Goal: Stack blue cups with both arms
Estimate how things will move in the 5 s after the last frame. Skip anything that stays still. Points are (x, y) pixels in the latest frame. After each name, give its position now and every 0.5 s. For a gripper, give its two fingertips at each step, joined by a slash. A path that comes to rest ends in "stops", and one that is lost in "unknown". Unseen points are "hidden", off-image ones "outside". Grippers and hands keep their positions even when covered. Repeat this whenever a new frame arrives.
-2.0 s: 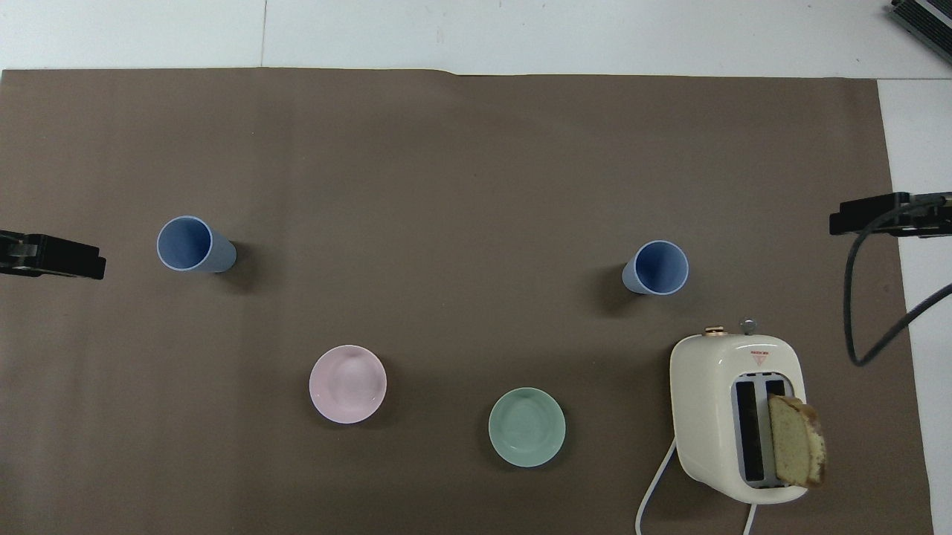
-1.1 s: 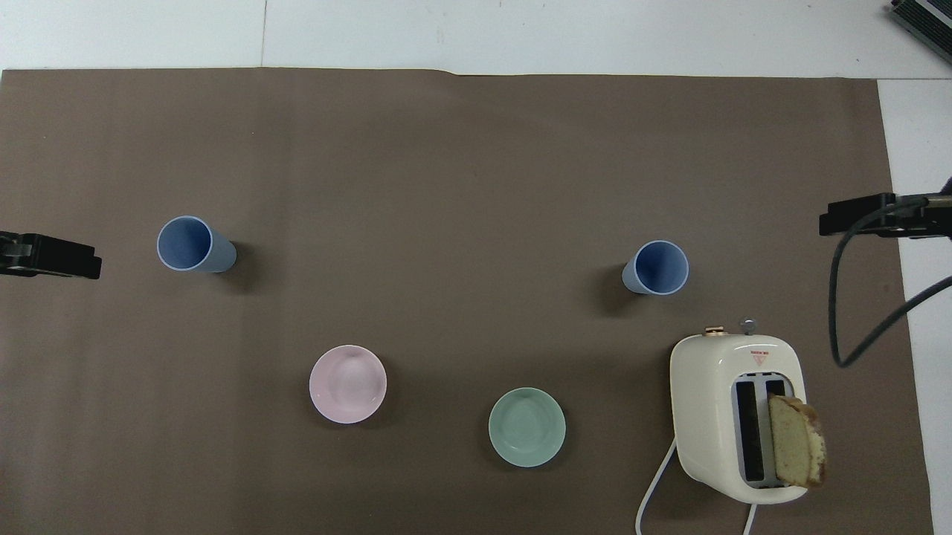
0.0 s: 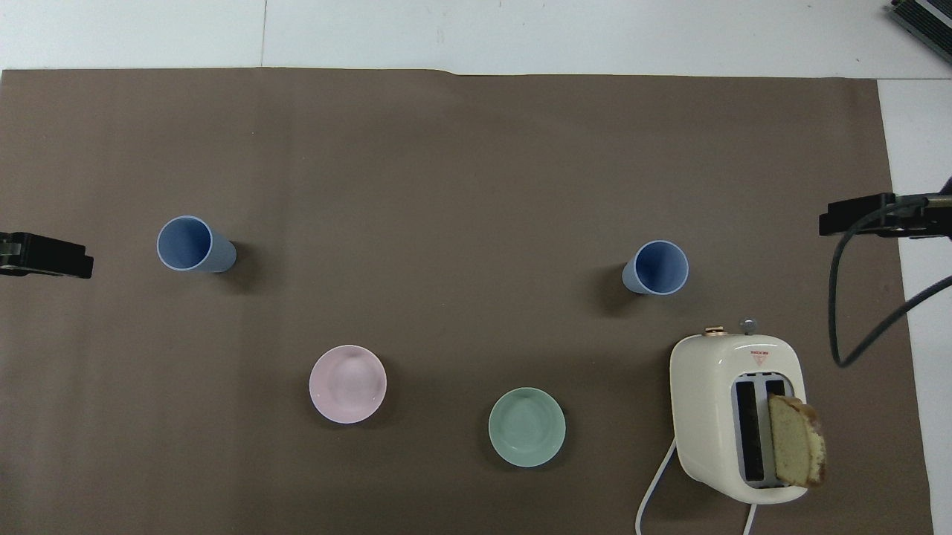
robot's left gripper: (79, 266)/outside (79, 266)/outside (79, 266)/outside (79, 266)/outside (79, 266)/outside (79, 266)/outside (79, 266)/outside (79, 266)/outside (87, 270)/outside (114, 259)/(39, 248) (156, 237)/(94, 229)

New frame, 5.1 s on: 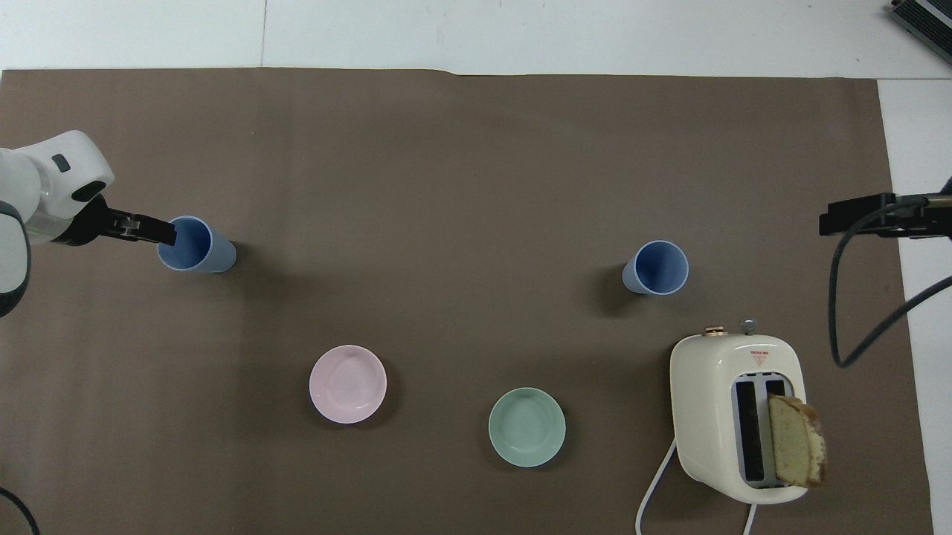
blue cup: (195, 245) (195, 245) (196, 246) (205, 248) (246, 252) (372, 268) (390, 273) stops
robot's left gripper: (166, 236)/(107, 229) (190, 242)/(144, 238) (177, 246)/(171, 246) (182, 246)/(180, 246) (282, 249)/(279, 249) (359, 265)/(357, 265) (377, 277)/(370, 277) (394, 270)/(343, 270) (316, 240)/(254, 240) (182, 230)/(108, 224) (89, 254)/(2, 242)
robot's right gripper: (911, 227)/(826, 224) (911, 227)/(826, 224) (911, 227)/(826, 224) (911, 227)/(826, 224) (911, 227)/(826, 224) (911, 227)/(826, 224) (911, 227)/(826, 224) (889, 234)/(809, 231) (807, 239)/(738, 237) (738, 242)/(681, 241) (711, 251)/(657, 250)

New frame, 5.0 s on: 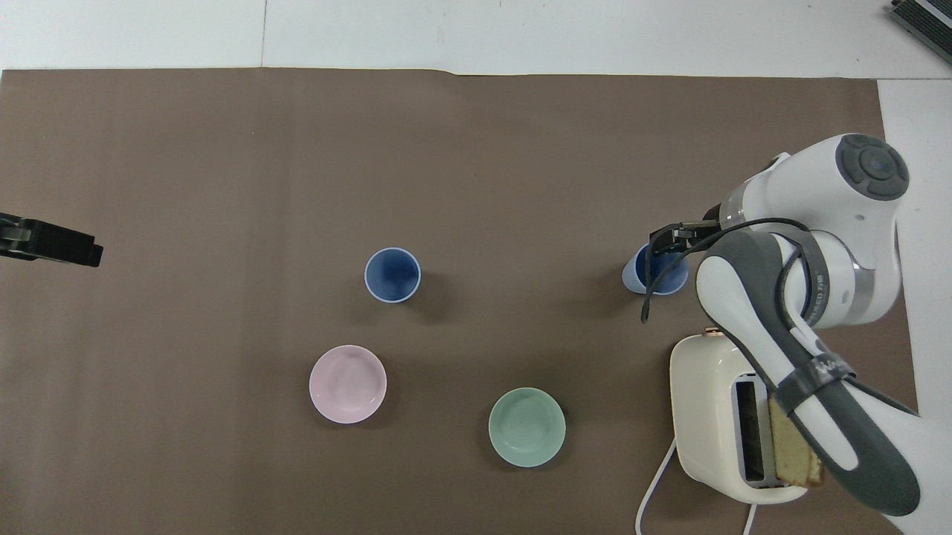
blue cup: (656, 269) (656, 269) (655, 264) (638, 244) (580, 225) (497, 228) (427, 230) (390, 236) (377, 255) (384, 263) (386, 265)
robot's right gripper: (709, 251)/(656, 251) (684, 259)/(647, 260) (665, 260)/(663, 260) (669, 238)/(667, 238) (607, 226)/(604, 226) (523, 230)/(520, 230) (442, 228)/(439, 228) (416, 243)/(413, 243) (414, 264)/(411, 264) (417, 263)/(414, 263) (422, 266)/(419, 266)

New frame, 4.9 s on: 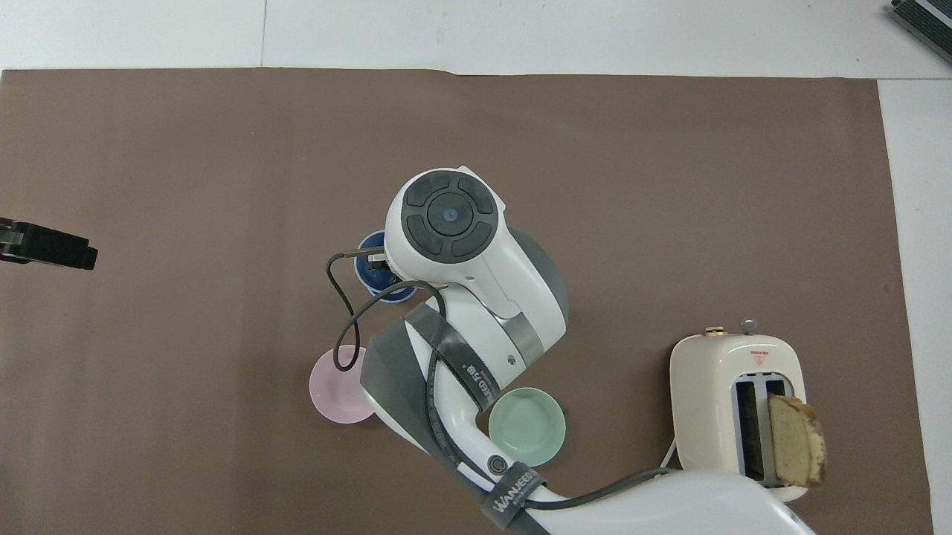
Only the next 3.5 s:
robot's right gripper: (420, 264)/(418, 265) (430, 266)/(410, 266) (464, 253)/(404, 256) (568, 210)/(504, 217) (678, 195)/(606, 205) (790, 200)/(708, 208) (857, 213)/(774, 212) (873, 221)/(793, 216)

